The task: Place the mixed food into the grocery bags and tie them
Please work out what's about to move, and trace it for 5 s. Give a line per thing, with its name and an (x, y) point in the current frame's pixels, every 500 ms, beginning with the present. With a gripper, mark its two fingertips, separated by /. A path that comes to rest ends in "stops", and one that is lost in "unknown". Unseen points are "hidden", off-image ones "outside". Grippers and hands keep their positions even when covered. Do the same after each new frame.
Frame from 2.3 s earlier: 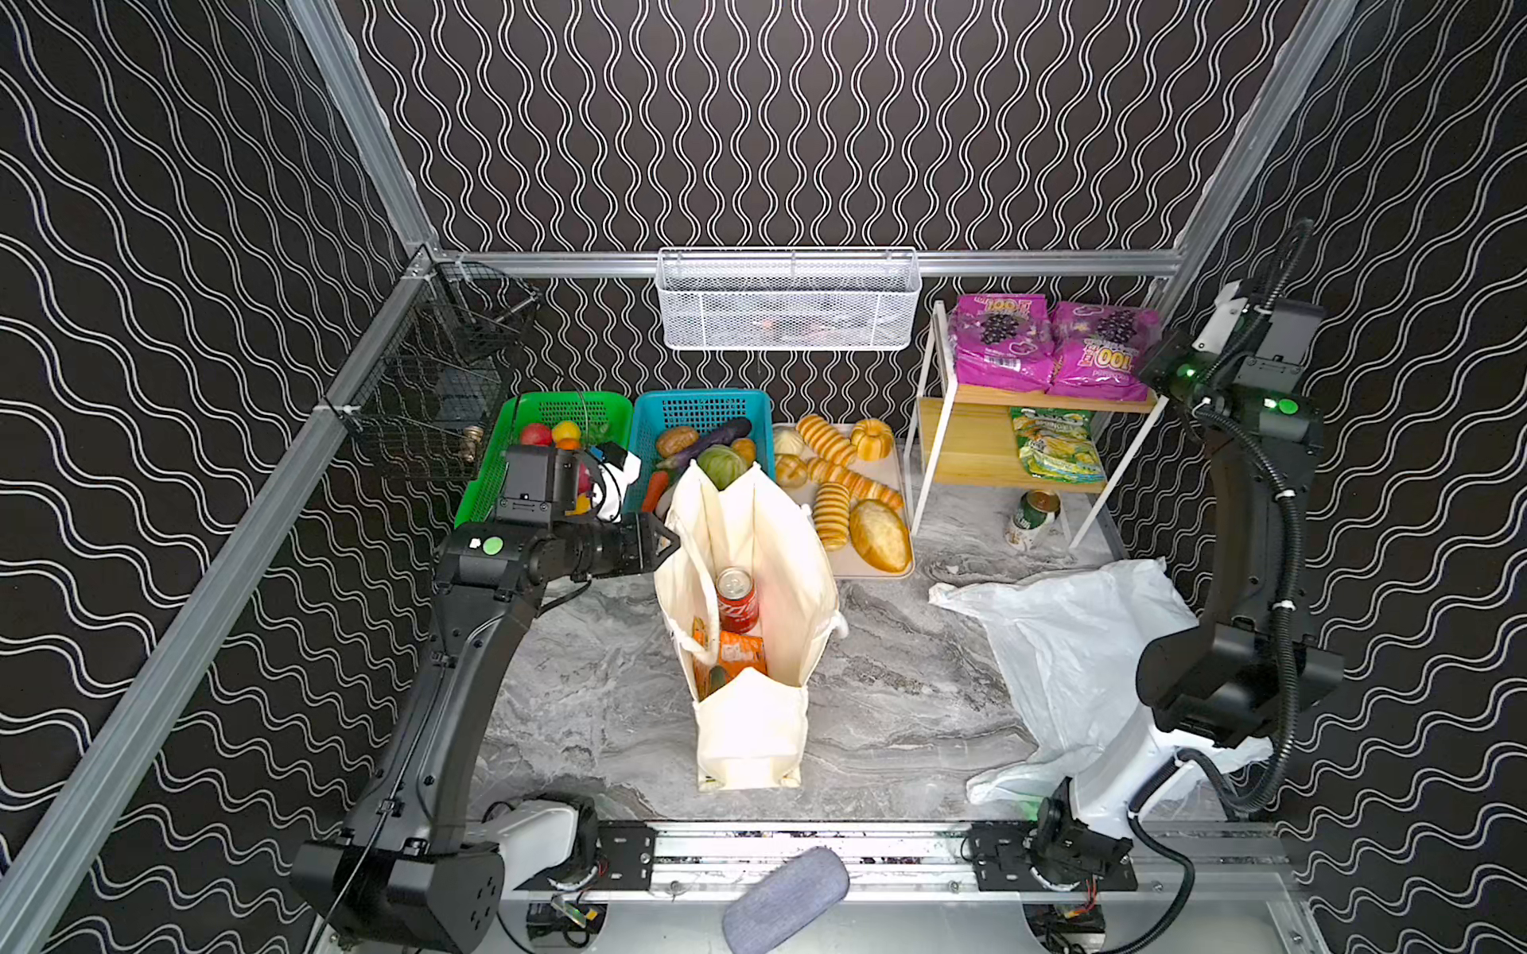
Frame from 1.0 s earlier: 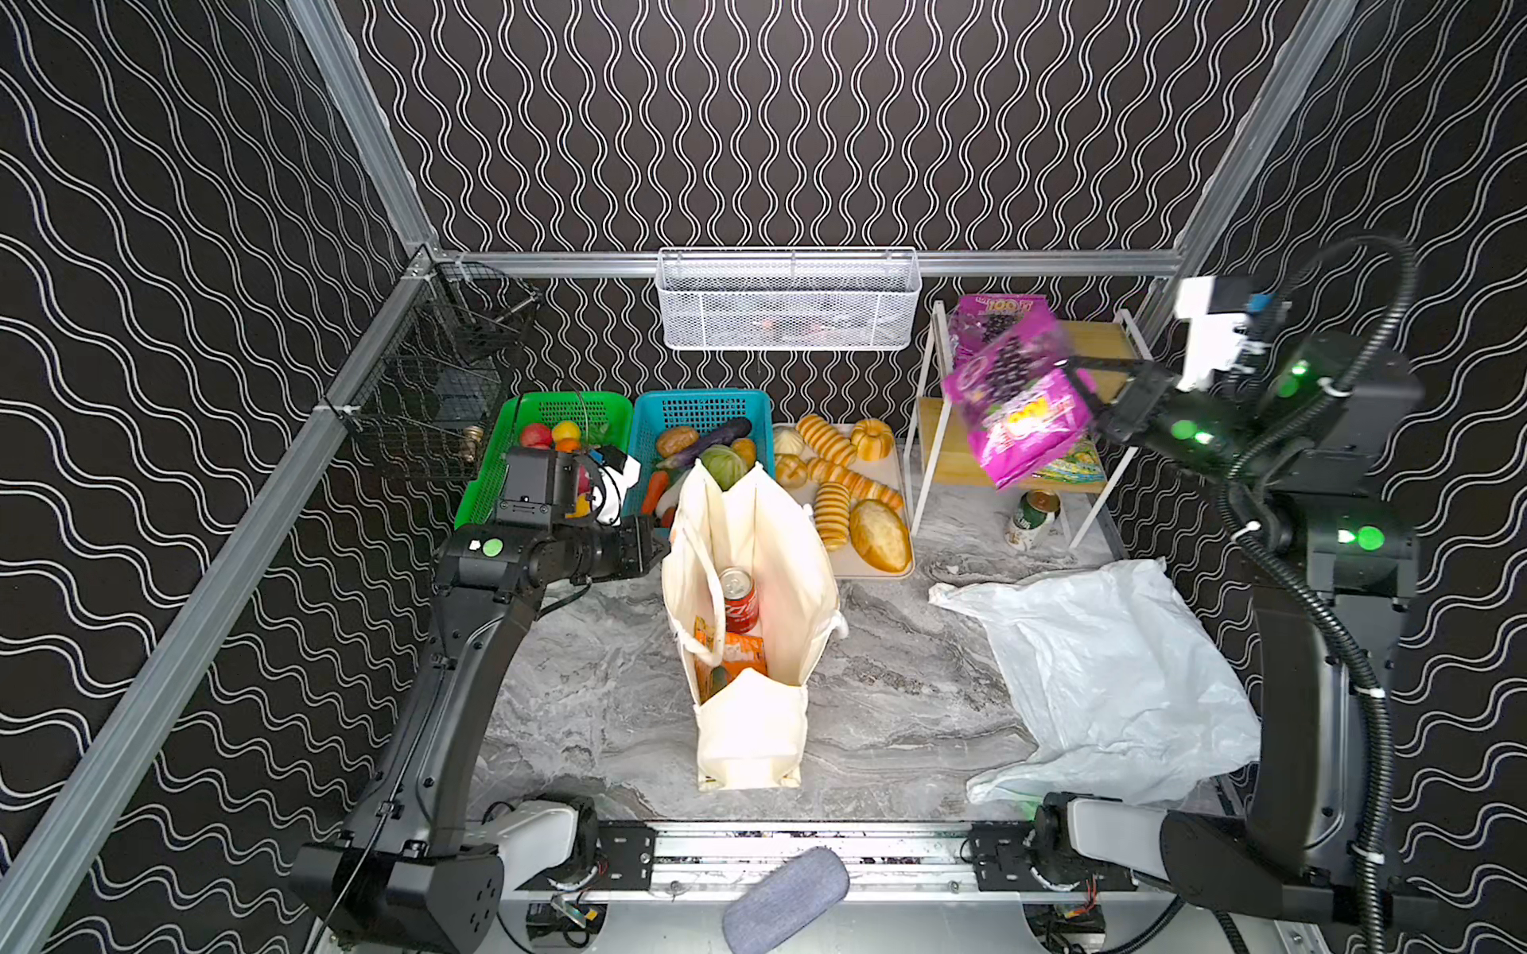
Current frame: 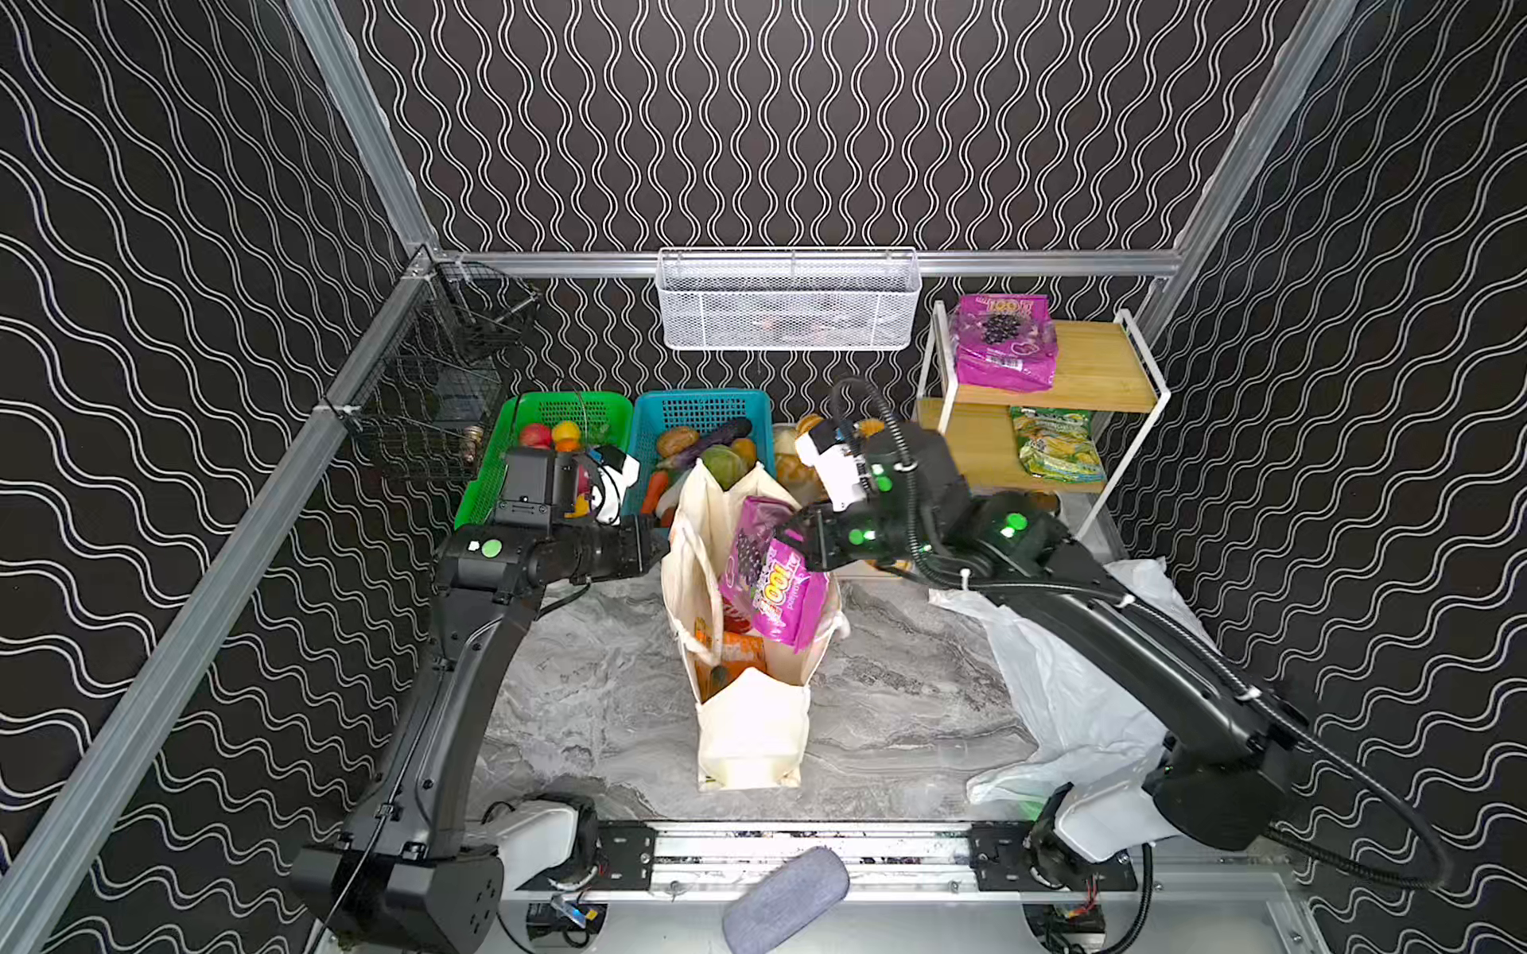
purple snack packet: (775, 575) (744, 622) (752, 638) (750, 644) hidden hidden hidden hidden (700, 651) (600, 652) (559, 658)
cream canvas tote bag: (749, 622) (747, 625) (748, 633) (749, 635) (736, 642) (721, 645) (712, 644) (711, 635) (689, 624) (593, 630) (553, 630)
red soda can: hidden hidden (730, 594) (728, 594) hidden (713, 613) (712, 613) (716, 612) (701, 612) (608, 620) (568, 620)
robot's left gripper: (669, 546)/(669, 546) (663, 544)/(663, 544) (655, 537)/(655, 537) (653, 534)/(653, 534) (640, 530)/(640, 530) (597, 531)/(598, 531) (599, 535)/(599, 535) (592, 539)/(592, 539) (594, 550)/(595, 550) (494, 535)/(495, 535) (399, 511)/(399, 511)
robot's right gripper: (775, 532)/(776, 532) (731, 588)/(731, 588) (707, 630)/(733, 614) (836, 562)/(883, 559) (833, 584)/(833, 584) (810, 542)/(830, 538) (818, 603)/(852, 605) (790, 577)/(791, 577) (733, 577)/(734, 577) (606, 581)/(606, 581) (532, 583)/(533, 583)

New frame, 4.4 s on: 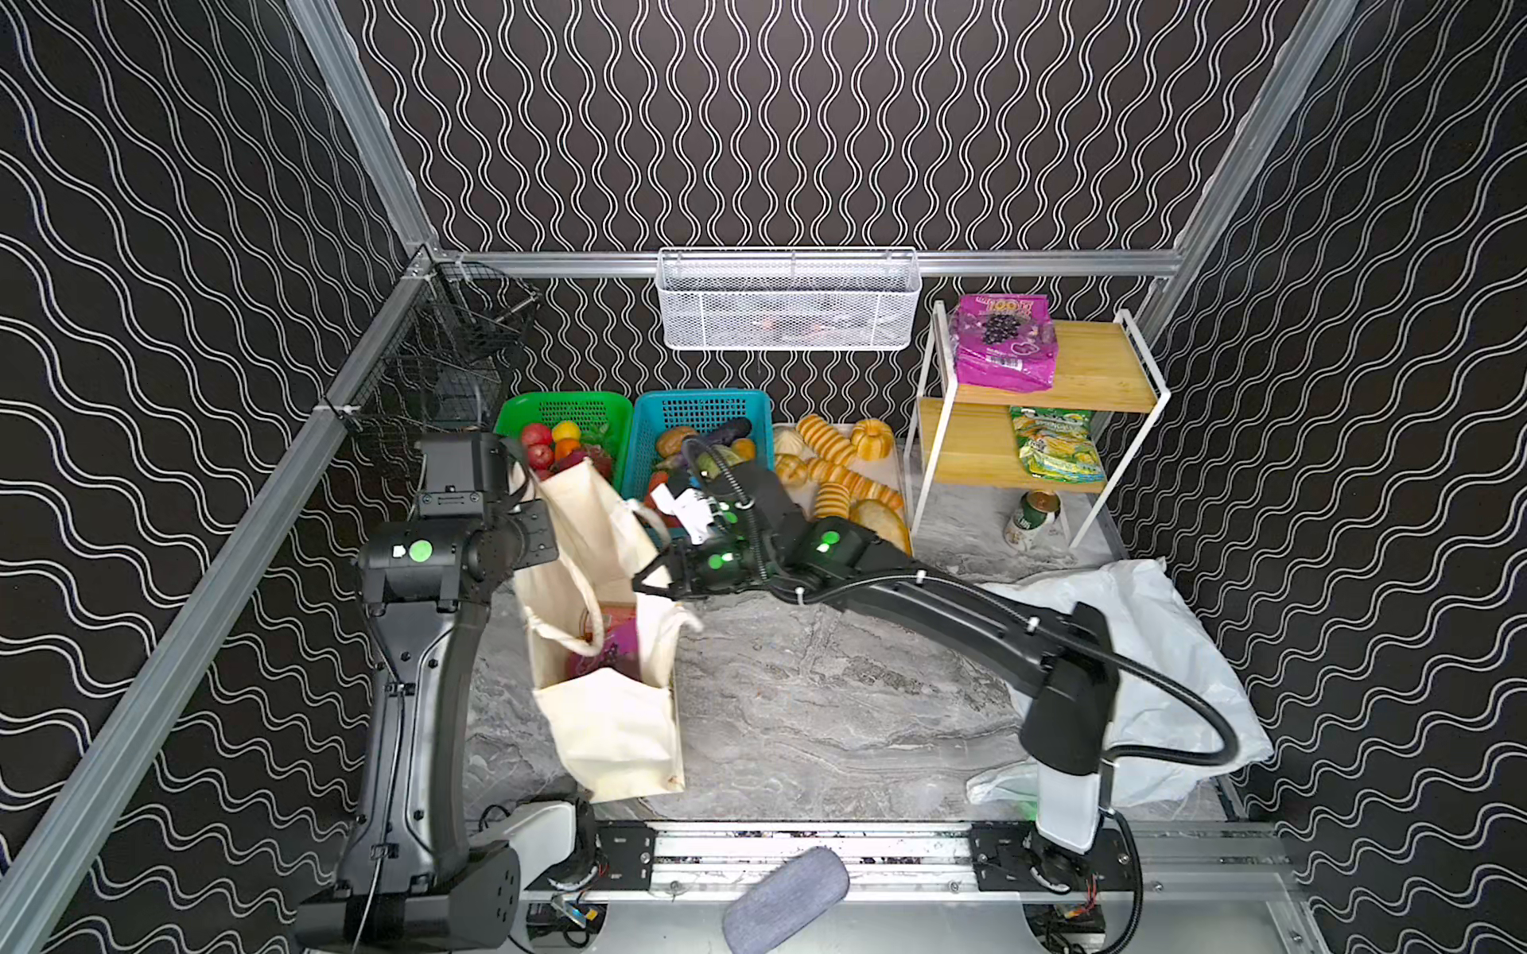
purple snack packet: (608, 651) (568, 657) (527, 663) (511, 665) stops
cream canvas tote bag: (601, 630) (561, 630) (522, 630) (499, 629) stops
red soda can: (616, 620) (576, 620) (536, 620) (520, 620) stops
white plastic bag: (1105, 680) (1105, 680) (1105, 680) (1105, 680) (1105, 680) (1103, 679) (1101, 678) (1089, 673) (1017, 645) (906, 612) (902, 606)
robot's left gripper: (523, 533)/(523, 533) (409, 509)/(410, 509) (345, 533)/(409, 514) (424, 450)/(494, 428) (779, 597)/(823, 613) (802, 622)/(849, 644) (779, 615)/(828, 640) (770, 609)/(820, 634) (790, 618)/(836, 647) (842, 653)/(879, 687) (873, 652)/(875, 654)
robot's right gripper: (635, 584)/(635, 584) (534, 580)/(535, 579) (515, 590)/(533, 585) (655, 494)/(692, 479) (944, 593)/(990, 611) (1028, 638)/(1070, 662) (1023, 652)/(1059, 669) (1051, 639)/(1052, 639) (958, 590)/(958, 590) (899, 548)/(899, 548) (890, 546)/(891, 547)

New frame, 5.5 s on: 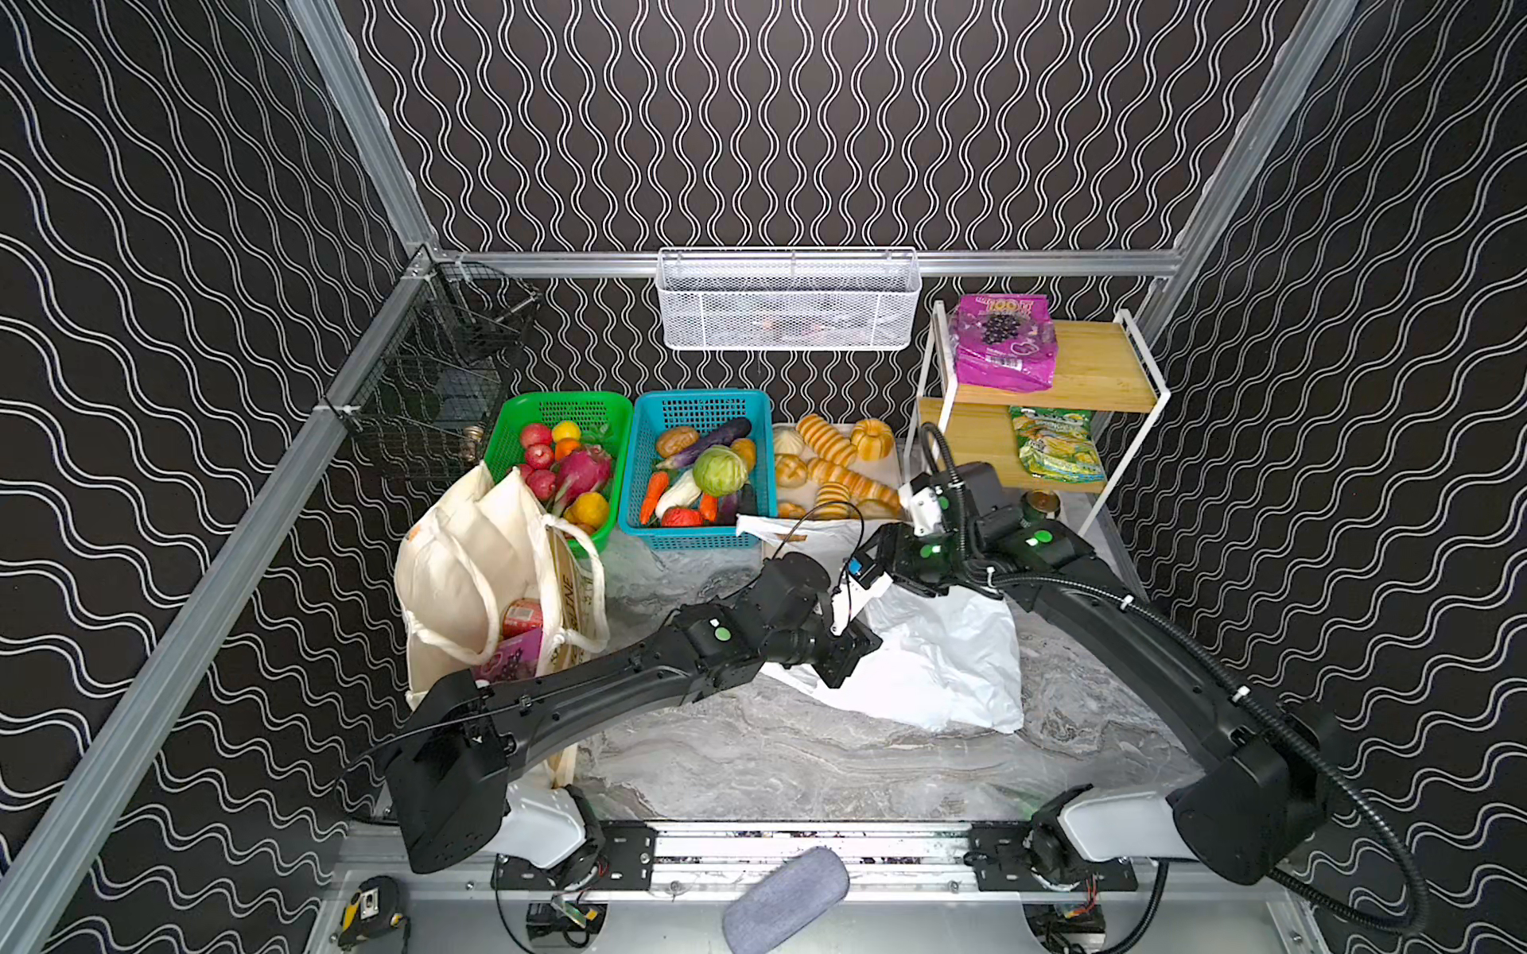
white plastic bag: (902, 625) (896, 631) (891, 640) stops
robot's left gripper: (881, 644)/(881, 644) (875, 648)/(875, 648) (865, 639)/(875, 650) (840, 639)/(843, 642) (744, 579)/(766, 579) (703, 578)/(729, 575) (708, 578)/(736, 576) (732, 588)/(776, 583) (730, 593)/(773, 579) (754, 573)/(777, 564) (770, 538)/(772, 538)
robot's right gripper: (854, 559)/(880, 569) (838, 594)/(862, 600) (858, 580)/(859, 580) (846, 576)/(860, 579) (817, 643)/(849, 639) (822, 645)/(847, 639) (854, 607)/(854, 607) (844, 603)/(849, 603) (836, 612)/(852, 611) (837, 621)/(857, 620) (816, 631)/(853, 624)

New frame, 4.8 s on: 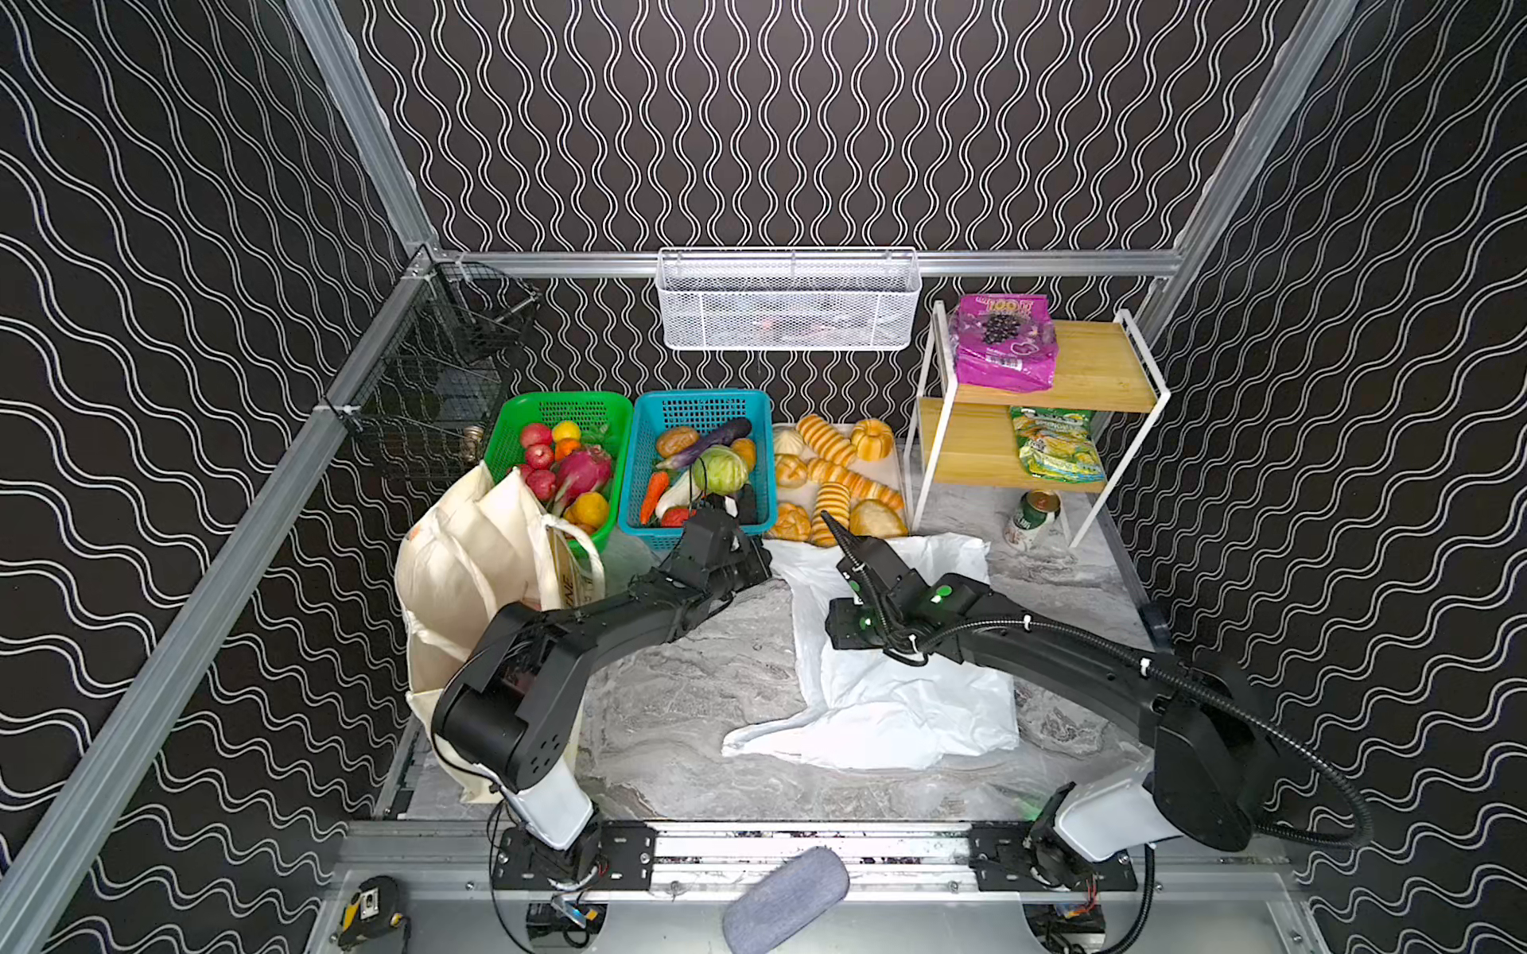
white plastic bag: (890, 656) (886, 634) (883, 613) (879, 617) (883, 615) (877, 610) (874, 593) (875, 571) stops
robot's left gripper: (769, 554)/(770, 554) (776, 523)/(777, 523) (775, 512)/(775, 512) (775, 515)/(775, 515) (777, 511)/(777, 511) (776, 507)/(778, 506) (748, 496)/(791, 492) (711, 468)/(748, 468) (700, 450)/(749, 450) (697, 464)/(746, 468) (711, 467)/(728, 469)
robot's right gripper: (828, 627)/(857, 623) (809, 632)/(852, 623) (828, 619)/(857, 614) (813, 613)/(848, 606) (844, 620)/(866, 616) (852, 607)/(854, 607) (874, 562)/(875, 562) (889, 574)/(890, 574) stops

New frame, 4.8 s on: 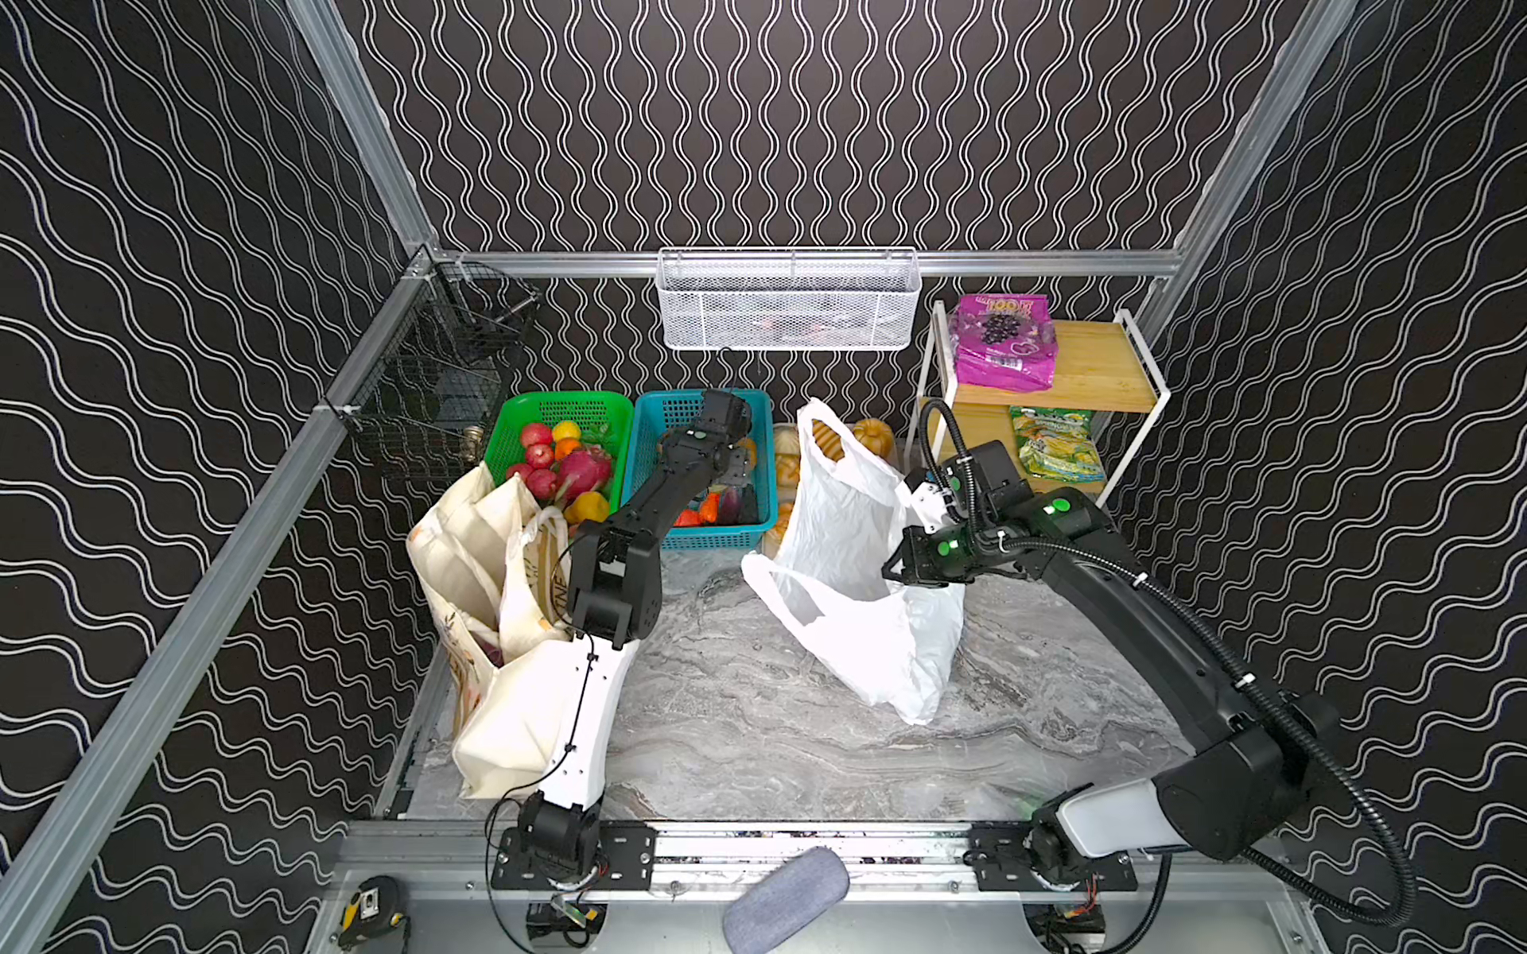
green cabbage: hidden hidden (830, 522) (821, 563) (814, 594) hidden hidden hidden hidden hidden hidden
orange carrot: (690, 515) hidden hidden hidden hidden (690, 515) (693, 510) (701, 497) (721, 478) (749, 456) (779, 484)
robot's left gripper: (699, 465)/(735, 468) (719, 429)/(739, 430) (791, 496)/(807, 503) (836, 540)/(871, 559) (810, 496)/(859, 526) (680, 450)/(728, 451) (673, 485)/(715, 488) (661, 521)/(709, 528) (669, 482)/(702, 486) (703, 497)/(741, 500) (709, 521)/(744, 531)

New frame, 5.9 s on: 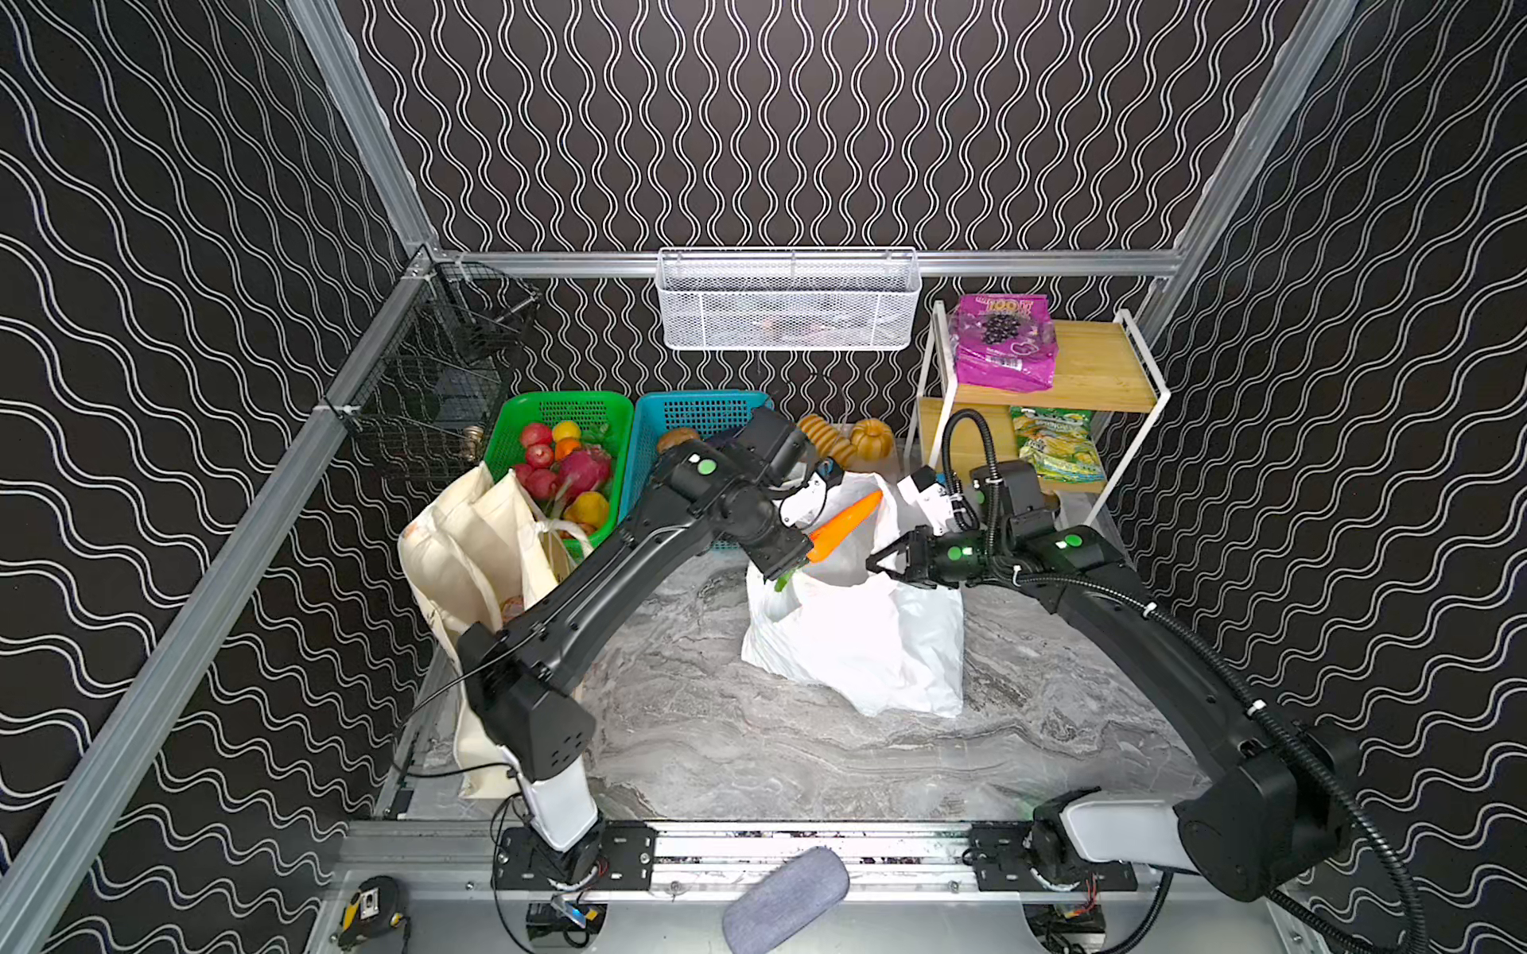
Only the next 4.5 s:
orange carrot: (833, 534) (835, 551) (847, 572) (849, 570) (852, 576) (843, 585) (841, 598) (824, 606) (818, 606) hidden
robot's left gripper: (770, 528)/(796, 560) (790, 530)/(814, 563) (821, 532)/(847, 562) (839, 543)/(873, 560) (844, 539)/(889, 558) (802, 539)/(850, 561) (780, 542)/(827, 570) (795, 567)/(835, 604) (760, 603)/(794, 647) (717, 590)/(759, 625)

